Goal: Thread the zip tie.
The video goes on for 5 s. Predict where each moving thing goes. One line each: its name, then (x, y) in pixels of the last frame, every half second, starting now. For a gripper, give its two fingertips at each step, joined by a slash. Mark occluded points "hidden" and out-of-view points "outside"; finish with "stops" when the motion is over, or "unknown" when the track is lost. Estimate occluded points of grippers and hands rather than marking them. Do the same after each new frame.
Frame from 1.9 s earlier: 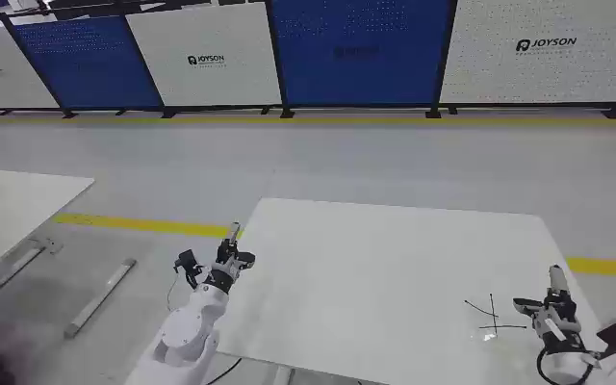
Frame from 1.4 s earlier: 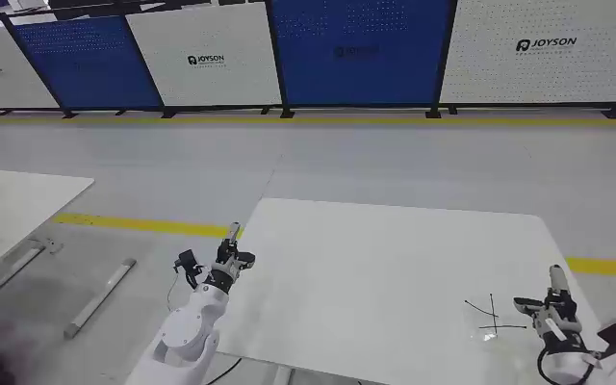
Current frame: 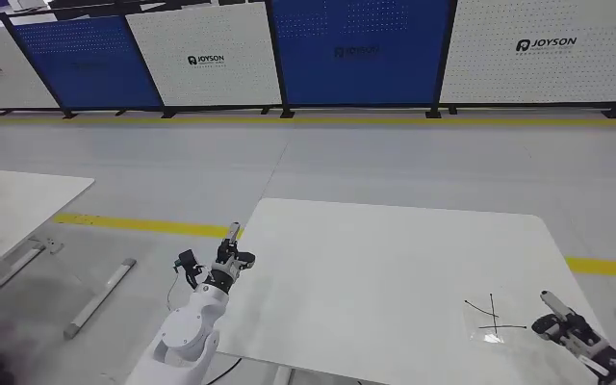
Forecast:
black zip tie: (503, 326) (503, 326) (503, 326) (503, 326) (503, 326) (503, 326) (506, 326) (511, 324) (516, 323) stops
robot's right gripper: (544, 293)/(537, 319) (564, 296)/(549, 322) (542, 301)/(539, 329) (530, 302)/(531, 328) (527, 302)/(531, 329) (522, 312)/(527, 330) (517, 315)/(523, 330) (517, 319)/(521, 326) (524, 318)/(524, 318) (539, 321)/(539, 321) (536, 318)/(536, 318)

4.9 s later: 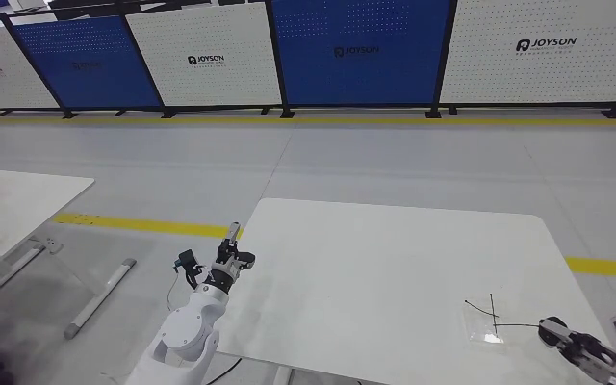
black zip tie: (518, 325) (504, 310) (481, 311) (474, 310) (454, 308) (435, 305) (419, 301) (406, 296) (378, 299) (369, 301) (366, 301)
robot's left gripper: (247, 253)/(236, 221) (247, 253)/(236, 221) (247, 253)/(236, 221) (301, 278)/(300, 246) (304, 279)/(302, 248) (331, 303)/(325, 273) (335, 302)/(328, 272) (344, 299)/(340, 271) (357, 304)/(355, 277) (357, 297)/(350, 268) (363, 295)/(356, 266)
robot's right gripper: (539, 321)/(539, 321) (512, 309)/(512, 309) (504, 309)/(503, 309) (504, 309)/(503, 309) (496, 302)/(496, 302) (446, 301)/(446, 301) (442, 298)/(442, 298) (423, 294)/(423, 294) (398, 297)/(398, 297) (390, 297)/(390, 297) (388, 298)/(388, 298)

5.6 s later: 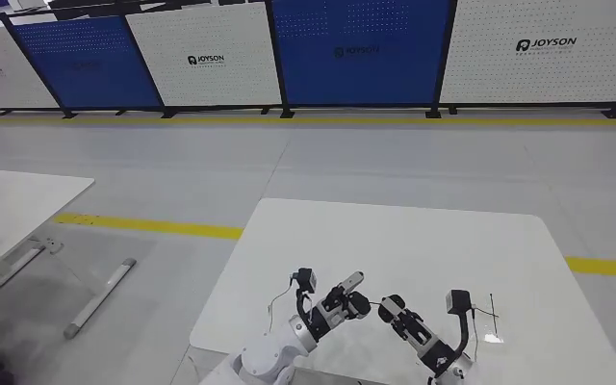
black zip tie: (363, 302) (366, 295) (367, 294) (367, 294) (367, 294) (367, 293) (368, 293) (369, 292) (368, 291) (366, 290) (364, 286)
robot's left gripper: (366, 298)/(361, 271) (367, 301)/(360, 273) (371, 304)/(364, 275) (376, 295)/(372, 279) (376, 297)/(374, 284) (376, 296)/(375, 284) (375, 290)/(375, 286) (376, 290)/(376, 290) (376, 290)/(376, 290) (374, 289)/(374, 288) (366, 288)/(366, 287)
robot's right gripper: (381, 298)/(381, 299) (386, 291)/(386, 291) (386, 291)/(386, 291) (386, 291)/(386, 291) (386, 291)/(386, 291) (386, 291)/(386, 291) (386, 291)/(386, 291) (386, 291)/(386, 291) (386, 291)/(386, 291) (389, 286)/(390, 294) (418, 280)/(414, 298)

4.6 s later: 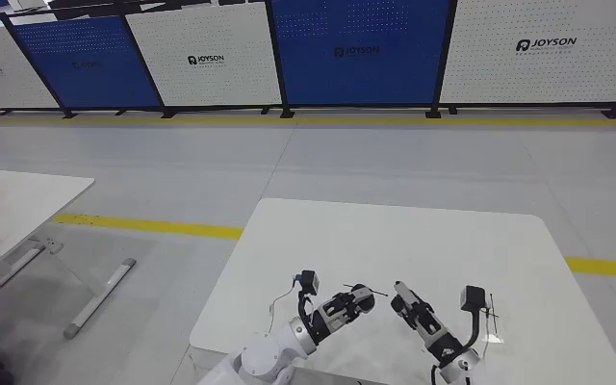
black zip tie: (366, 290) (364, 286) (362, 281) (360, 277) (365, 278) (369, 284) (373, 286) (372, 282) (367, 275) (362, 268) (356, 274)
robot's left gripper: (372, 287)/(372, 287) (366, 288)/(366, 287) (366, 288)/(366, 287) (367, 275)/(367, 275) (379, 279)/(379, 279) (375, 283)/(376, 282) (379, 282)/(379, 281) (384, 283)/(384, 283) (367, 262)/(367, 261) (367, 262)/(367, 262) (362, 276)/(363, 275)
robot's right gripper: (397, 283)/(397, 294) (418, 280)/(414, 298) stops

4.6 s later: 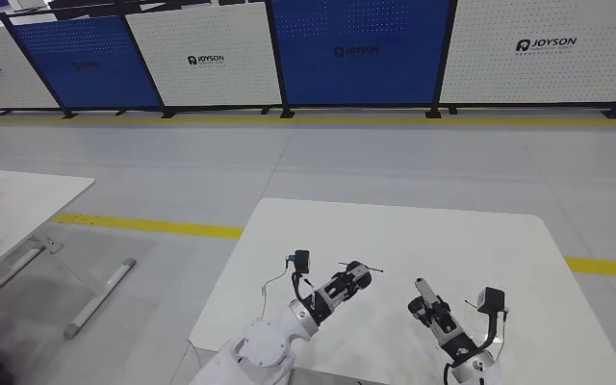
black zip tie: (361, 267) (355, 276) (356, 270) (358, 263) (359, 257) (358, 252) (359, 258) (361, 272) (363, 281) (366, 286) (370, 285)
robot's left gripper: (368, 264)/(368, 264) (362, 275)/(363, 275) (363, 278)/(363, 277) (366, 256)/(366, 255) (367, 253)/(367, 253) (364, 238)/(363, 238) (362, 257)/(362, 256) (368, 269)/(368, 269) (371, 284)/(371, 283) (372, 285)/(372, 285) (377, 283)/(378, 283)

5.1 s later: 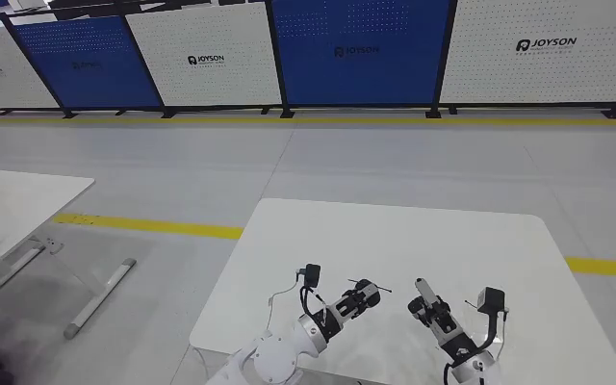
robot's left gripper: (377, 283)/(378, 283) (375, 276)/(375, 276) (371, 272)/(371, 272) (374, 280)/(374, 280) stops
robot's right gripper: (418, 280)/(414, 298) (418, 280)/(414, 298) (418, 280)/(414, 298) (418, 280)/(414, 298) (459, 268)/(476, 295) (468, 263)/(487, 294) (468, 263)/(487, 294) (473, 264)/(507, 286) (479, 266)/(520, 285) (484, 278)/(538, 287) (481, 281)/(535, 290)

